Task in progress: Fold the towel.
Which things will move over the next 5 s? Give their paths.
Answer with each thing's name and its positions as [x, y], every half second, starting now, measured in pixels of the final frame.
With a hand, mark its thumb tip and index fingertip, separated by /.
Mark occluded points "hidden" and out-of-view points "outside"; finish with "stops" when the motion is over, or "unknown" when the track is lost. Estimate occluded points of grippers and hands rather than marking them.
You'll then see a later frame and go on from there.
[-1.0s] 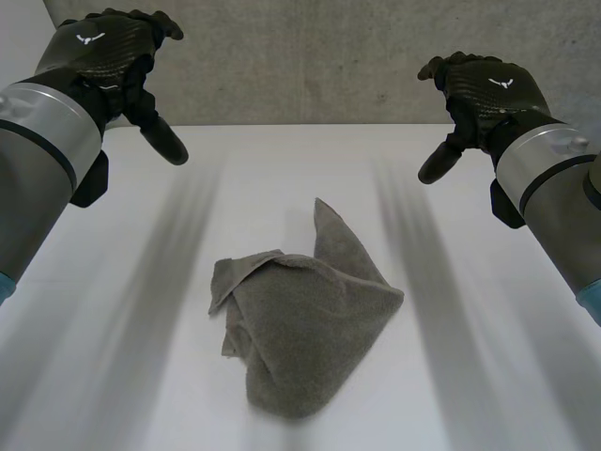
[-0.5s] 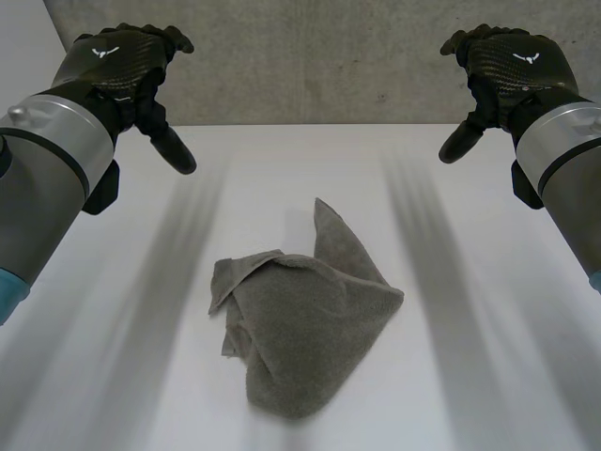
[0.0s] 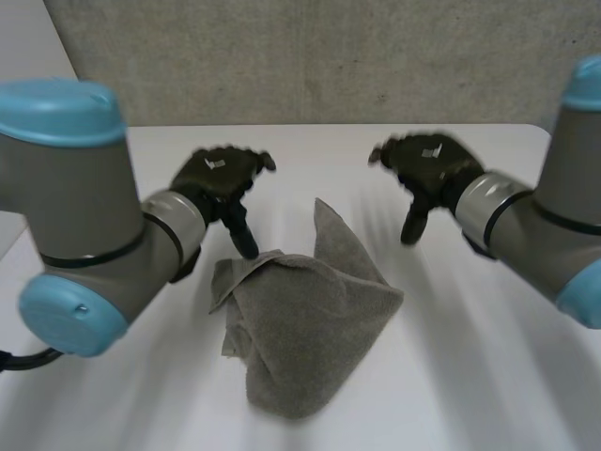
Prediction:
grey towel: [303, 314] [305, 269] [307, 121] [317, 231] [319, 251] [317, 250] [316, 249] [312, 233] [326, 184] [314, 157] [307, 130]
left hand: [252, 255]/[272, 168] [253, 294]/[269, 262] outside [170, 276]/[187, 236] [162, 272]/[177, 231] [152, 270]/[165, 230] [152, 270]/[165, 230] [140, 241]/[155, 196] [117, 130]/[137, 76] [165, 103]/[176, 65] [161, 155]/[174, 115]
right hand: [408, 241]/[371, 161] [382, 325]/[352, 270] outside [421, 320]/[366, 244] [470, 326]/[422, 262] [471, 322]/[436, 280] [473, 288]/[446, 265] [491, 215]/[472, 193] [542, 59]/[523, 33] [491, 83]/[471, 44] [485, 140]/[463, 109]

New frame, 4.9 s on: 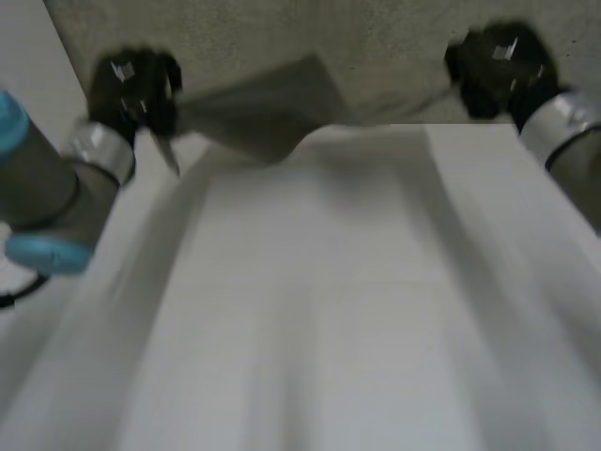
grey towel: [302, 109] [325, 216] [343, 262] [327, 251] [321, 246] [321, 246] [321, 246] [321, 246] [319, 245] [315, 243] [312, 242]
left hand: [165, 130]/[177, 90] [142, 258]/[162, 214] [161, 252]/[190, 205] [193, 236]/[221, 167] [194, 225]/[229, 148] [178, 243]/[208, 170] [182, 245]/[208, 174] [165, 238]/[187, 164] [163, 244]/[184, 169] [153, 241]/[167, 168] [147, 239]/[157, 167]
right hand: [476, 112]/[455, 80] [518, 251]/[492, 225] [524, 225]/[501, 207] [480, 230]/[454, 181] [464, 258]/[426, 195] [478, 297]/[440, 229] [490, 302]/[457, 235] [489, 299]/[459, 231] [491, 294]/[463, 231] [497, 279]/[476, 239] [501, 271]/[485, 244]

